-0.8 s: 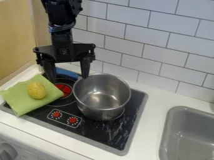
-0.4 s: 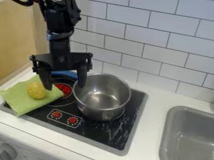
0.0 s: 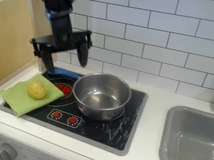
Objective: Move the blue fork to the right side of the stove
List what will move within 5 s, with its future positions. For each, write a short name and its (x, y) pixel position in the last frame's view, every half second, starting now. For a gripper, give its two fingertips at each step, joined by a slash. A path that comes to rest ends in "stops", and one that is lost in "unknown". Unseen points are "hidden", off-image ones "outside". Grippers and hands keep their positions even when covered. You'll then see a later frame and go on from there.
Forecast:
blue-handled fork: (74, 76) (74, 76) (74, 76) (74, 76) (74, 76) (74, 77) (72, 79) (72, 77) (74, 63) (77, 48) (77, 38)
black robot gripper: (51, 73)/(84, 66) (57, 60)/(79, 50) (61, 58)/(76, 45) (60, 69)/(73, 58) (56, 79)/(69, 66) (55, 82)/(67, 71) (56, 82)/(65, 73) (57, 80)/(64, 72) (60, 65)/(66, 58) (62, 51)/(69, 44) (62, 41)/(69, 34)

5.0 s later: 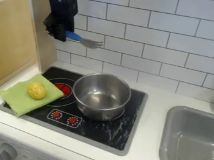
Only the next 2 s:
blue-handled fork: (77, 38) (104, 44) (124, 57) (135, 80) (145, 104)
black robot gripper: (62, 41)/(69, 34) (88, 44)/(97, 37) (109, 54)/(120, 48) (123, 74)/(135, 70) (137, 93)/(150, 93)

